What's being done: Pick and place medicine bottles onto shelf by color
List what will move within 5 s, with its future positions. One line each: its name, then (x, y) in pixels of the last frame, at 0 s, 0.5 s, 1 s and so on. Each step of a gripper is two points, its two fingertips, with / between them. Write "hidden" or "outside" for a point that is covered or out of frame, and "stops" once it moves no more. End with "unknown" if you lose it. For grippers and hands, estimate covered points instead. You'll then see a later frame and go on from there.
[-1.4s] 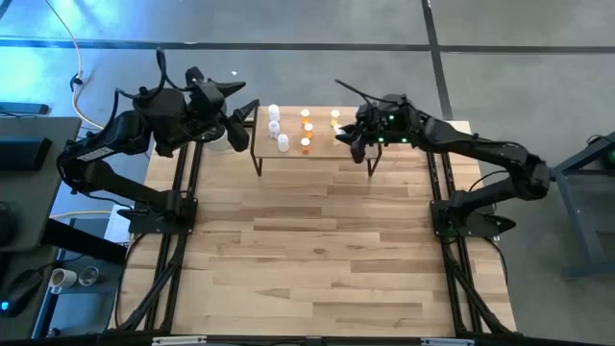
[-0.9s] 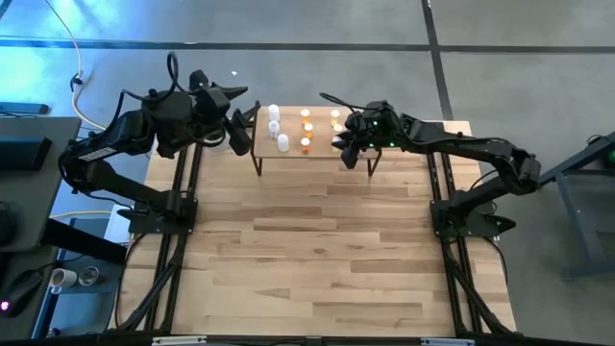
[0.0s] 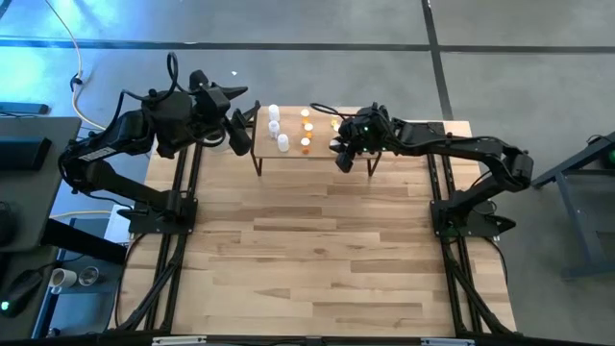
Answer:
robot's left gripper: (249, 89)/(260, 105) (249, 89)/(260, 106) (249, 89)/(260, 106) (249, 89)/(260, 106) (239, 94)/(250, 111) (230, 129)/(239, 143) (244, 172)/(246, 185) (238, 180)/(238, 192) (244, 184)/(244, 196) stops
robot's right gripper: (330, 147)/(333, 141) (331, 145)/(334, 140) (332, 148)/(336, 141) (332, 146)/(336, 138) (330, 134)/(334, 126) (322, 110)/(326, 100) (344, 101)/(348, 90) (375, 94)/(380, 84) (400, 129)/(404, 121) (392, 160)/(395, 155) (386, 178)/(388, 172)

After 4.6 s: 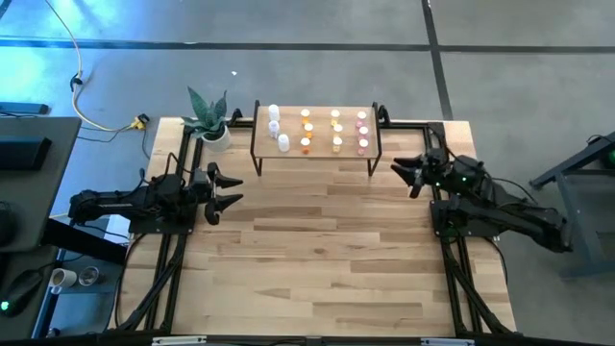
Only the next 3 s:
robot's right gripper: (390, 164)/(393, 159) (387, 177)/(388, 171) stops

